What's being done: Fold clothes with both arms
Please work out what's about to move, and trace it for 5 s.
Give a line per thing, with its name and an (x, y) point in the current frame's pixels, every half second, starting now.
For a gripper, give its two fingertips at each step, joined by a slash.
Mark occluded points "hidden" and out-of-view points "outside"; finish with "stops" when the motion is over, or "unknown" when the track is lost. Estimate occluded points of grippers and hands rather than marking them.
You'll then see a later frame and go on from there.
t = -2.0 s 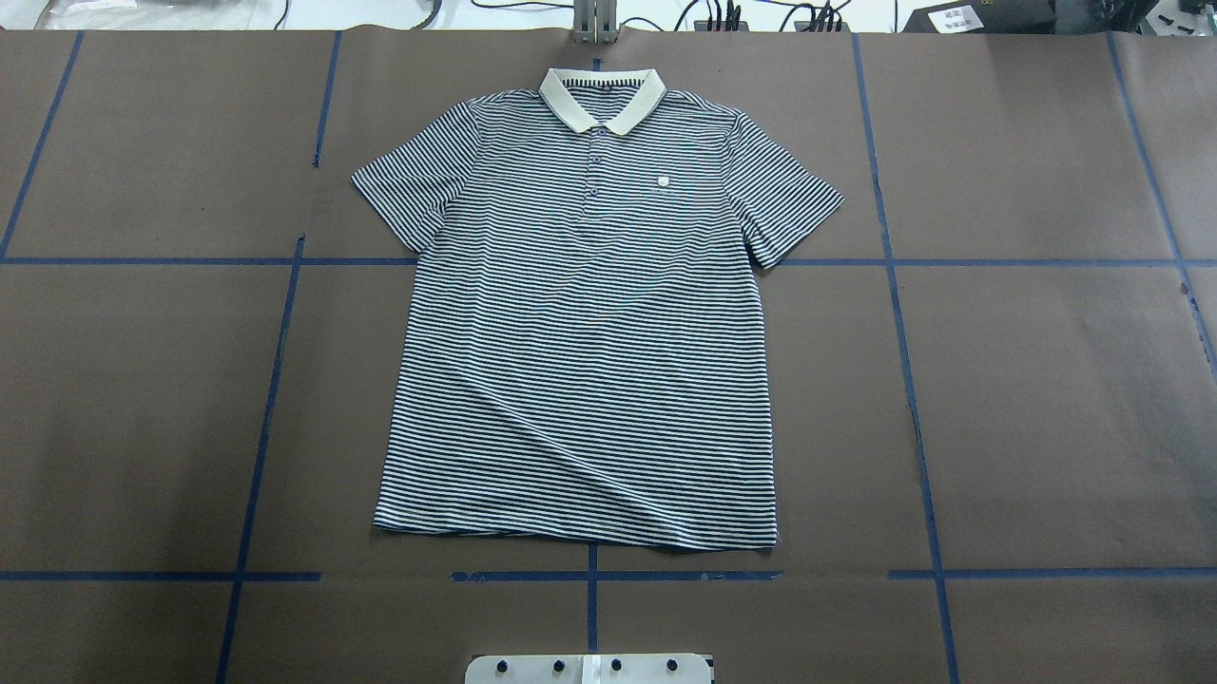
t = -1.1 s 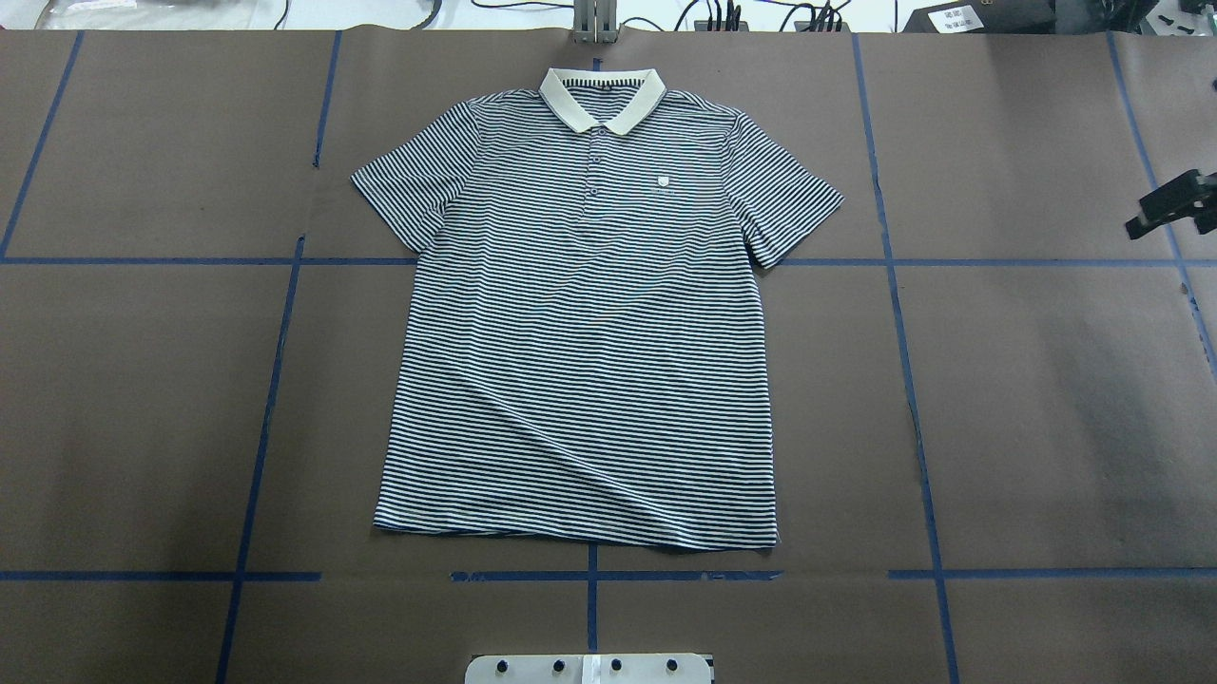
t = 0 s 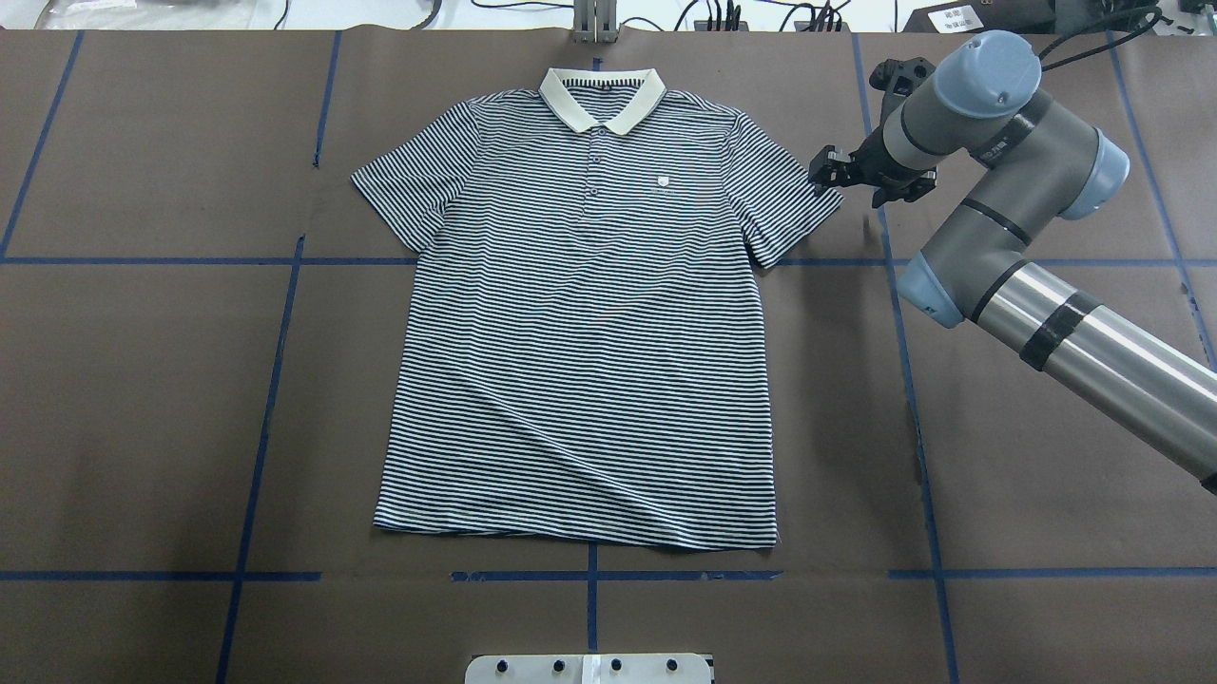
robot's left gripper: outside outside outside outside outside outside outside outside outside (150, 142)/(217, 142) (314, 148)/(371, 143)
robot's right gripper: (819, 193)/(873, 203) (822, 191)/(864, 199) (818, 198)/(857, 205) (824, 199)/(833, 201) (794, 190)/(794, 190) (670, 185)/(671, 185) (624, 191)/(636, 197) (600, 168)/(651, 194) (678, 147)/(738, 185) (815, 144)/(875, 182) (891, 160)/(952, 197)

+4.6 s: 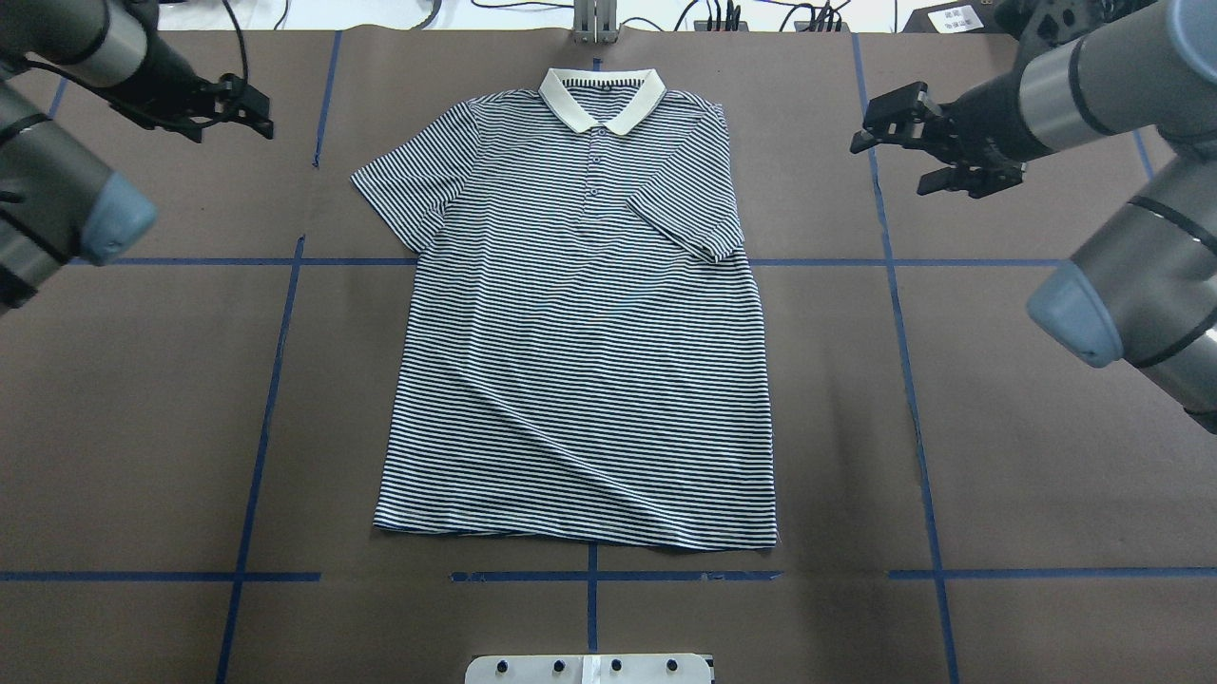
robot's left gripper: (204, 140)/(270, 137) (325, 150)/(380, 146) (337, 161)/(375, 160) (343, 172)/(377, 172) (345, 176)/(377, 176) (347, 178)/(375, 179) (355, 182)/(375, 182) (383, 175)/(384, 175) (452, 168)/(453, 168) (490, 163)/(491, 163) (493, 164)/(496, 164)
robot's right gripper: (851, 148)/(912, 186) (894, 162)/(955, 199) (886, 171)/(947, 207) (874, 174)/(935, 209) (871, 171)/(932, 206) (869, 170)/(931, 205) (869, 169)/(931, 205) (869, 169)/(930, 205) (869, 168)/(930, 204) (869, 174)/(930, 209) (864, 178)/(926, 213)

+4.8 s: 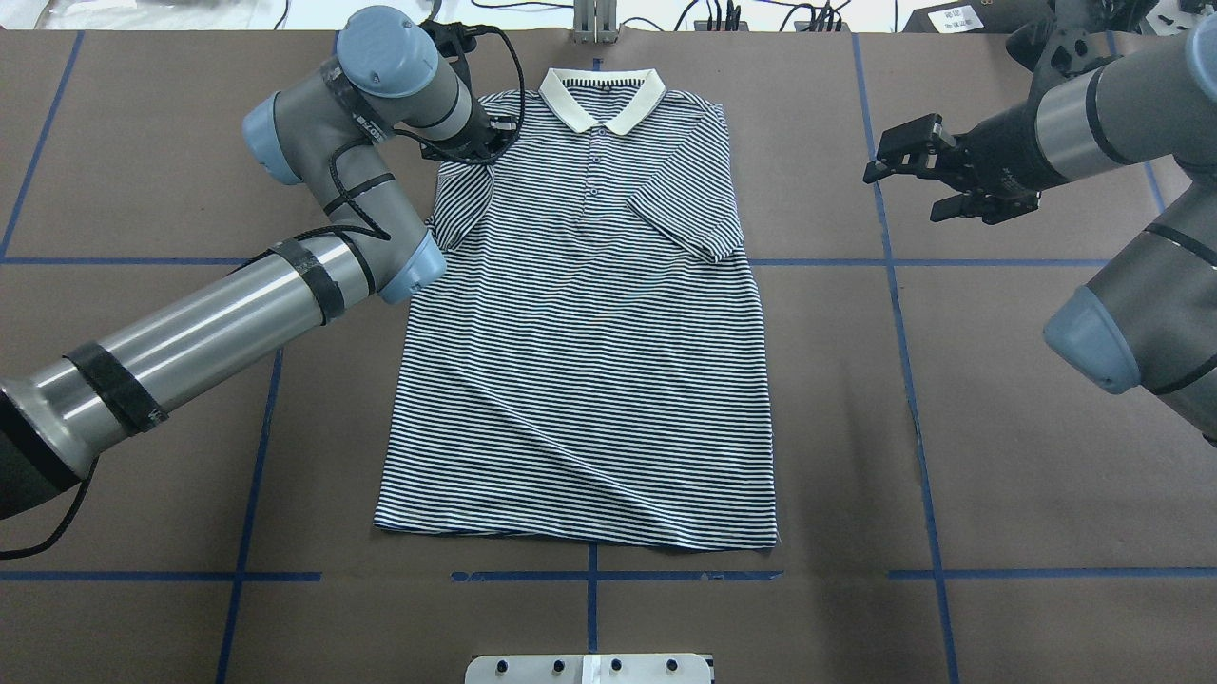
robot's left gripper: (491, 161)/(492, 161) (488, 189)/(520, 181) (481, 249)/(529, 235) (452, 274)/(501, 260) (444, 270)/(495, 255) (438, 272)/(489, 257) (436, 273)/(486, 258) (427, 270)/(478, 255) (398, 299)/(449, 275) (357, 434)/(409, 410) (354, 496)/(407, 476)
robot's right gripper: (867, 177)/(928, 212) (843, 192)/(904, 231) (707, 352)/(767, 390) (684, 485)/(743, 524) (730, 523)/(787, 558) (737, 536)/(788, 567) (746, 529)/(785, 553) (762, 535)/(771, 541) (757, 539)/(758, 539) stops

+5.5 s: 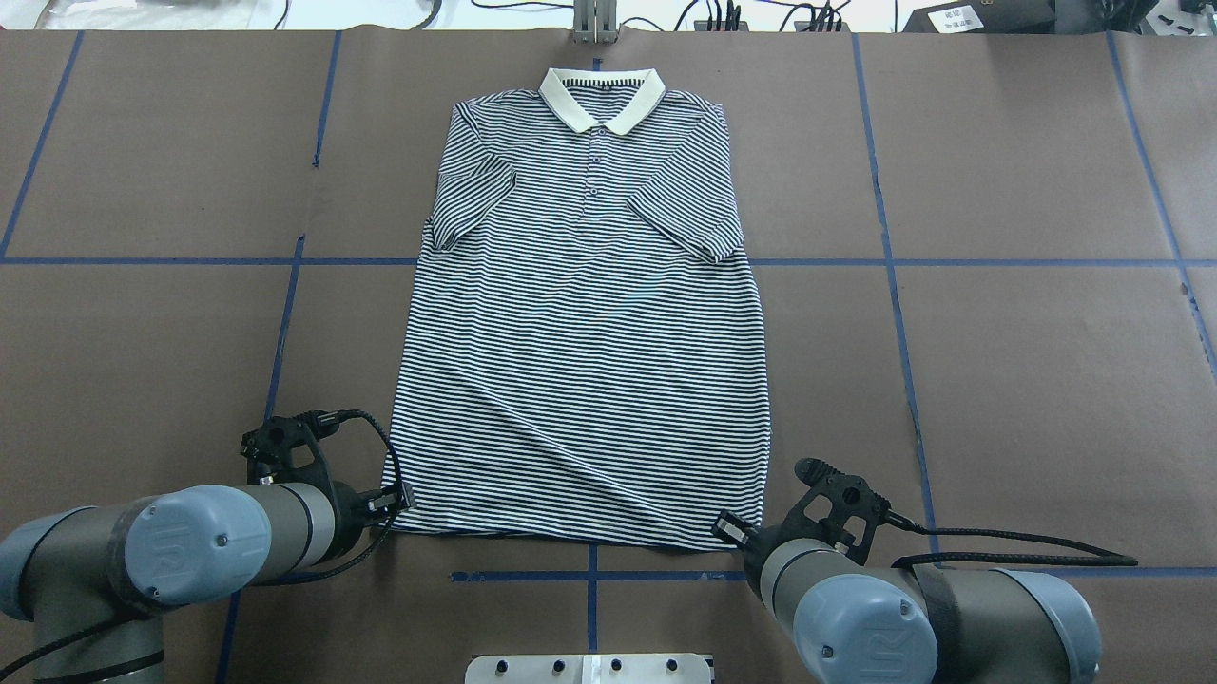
striped polo shirt: (584, 323) (586, 340) (589, 357) (591, 366) (592, 343) (593, 321) (591, 282) (589, 267) stops
robot's left gripper: (362, 516)/(408, 500) (386, 517)/(390, 516) (401, 521)/(402, 520) (413, 592)/(414, 591) (416, 594)/(417, 593) (427, 406)/(428, 405) (406, 238)/(407, 238) (402, 187)/(403, 186) (417, 185)/(418, 184) (420, 183)/(431, 178) (423, 172)/(440, 164)
robot's right gripper: (750, 533)/(751, 534) (750, 534)/(751, 534) (750, 544)/(751, 545) (768, 612)/(769, 613) (769, 594)/(770, 594) (755, 400)/(756, 401) (754, 243)/(755, 244) (756, 177)/(756, 177) (744, 165)/(745, 165) (731, 157)/(741, 160) (723, 166)/(770, 187)

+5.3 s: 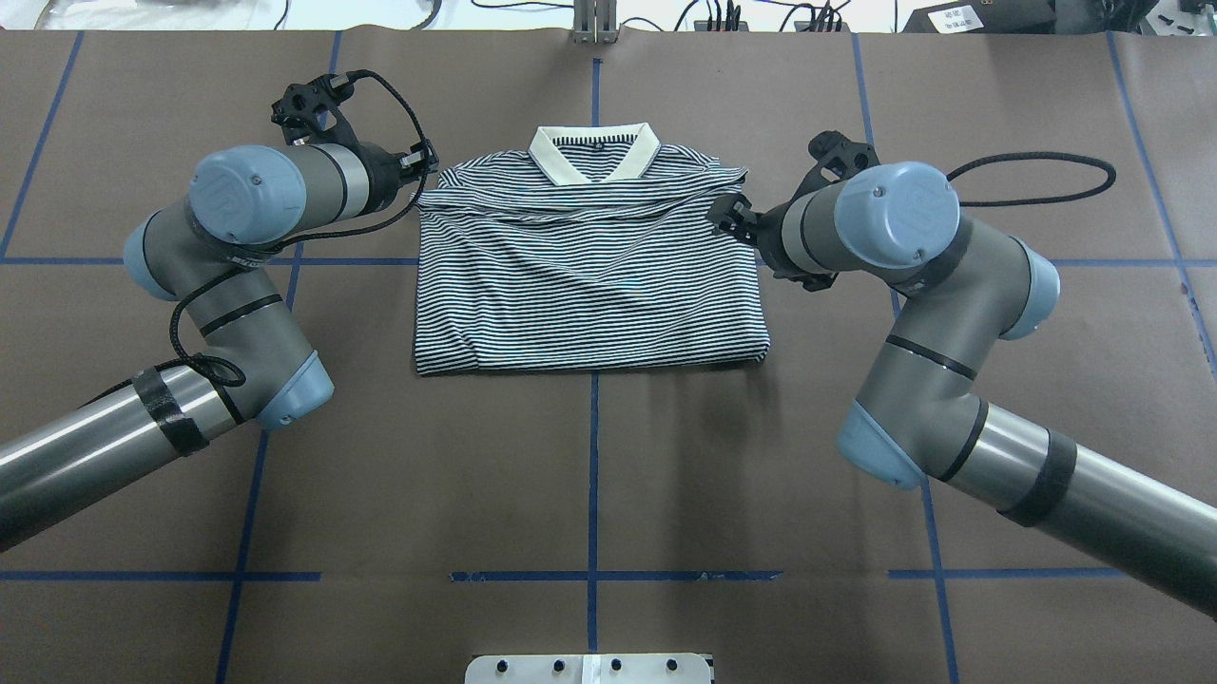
striped polo shirt: (588, 258) (588, 258) (588, 258) (588, 258) (607, 287) (655, 368) (674, 420) (693, 471) stops
robot's left gripper: (417, 174)/(433, 166) (423, 173)/(440, 165) (423, 174)/(439, 166) (420, 177)/(436, 170) (418, 181)/(434, 173) (423, 178)/(439, 171) (461, 188)/(475, 180) (426, 261)/(452, 246) (418, 388)/(480, 353) (436, 455)/(494, 421) (442, 476)/(488, 452)
robot's right gripper: (720, 229)/(776, 267) (722, 309)/(773, 351) (737, 333)/(769, 364) (748, 342)/(754, 349) (756, 359)/(758, 361) (793, 544)/(796, 545) (808, 678)/outside (754, 541)/(830, 592) (730, 347)/(810, 395) (728, 275)/(803, 317) (733, 265)/(807, 303)

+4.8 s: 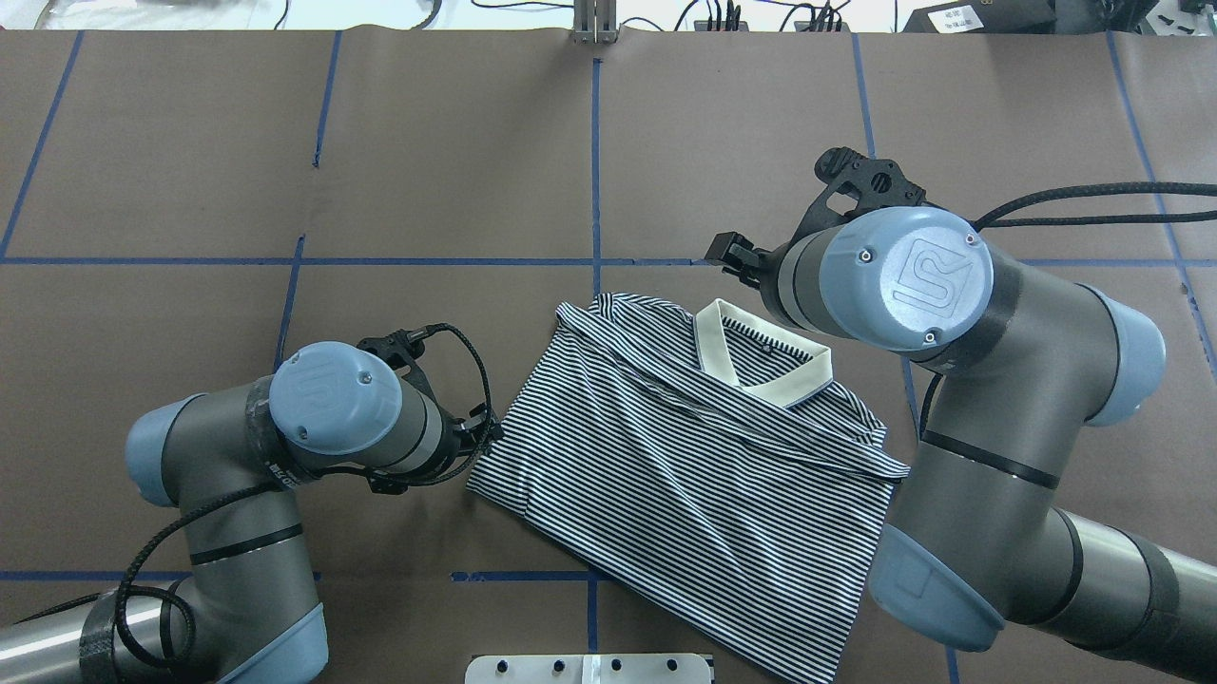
striped polo shirt: (694, 473) (694, 473) (695, 473) (696, 473) (663, 446) (609, 402) (559, 361) (543, 342) stops
robot's left gripper: (436, 474)/(489, 445) (461, 471)/(496, 452) (467, 480)/(499, 464) (471, 498)/(500, 484) (472, 469)/(475, 468) (431, 353)/(433, 353) (429, 194)/(431, 193) (411, 164)/(443, 156) (384, 188)/(417, 179) stops
robot's right gripper: (731, 267)/(806, 306) (734, 266)/(808, 303) (738, 270)/(812, 307) (742, 272)/(815, 308) (744, 273)/(816, 309) (746, 271)/(818, 307) (747, 269)/(819, 305) (716, 272)/(786, 308) (629, 326)/(692, 366) (589, 395)/(647, 435) (607, 432)/(657, 465)

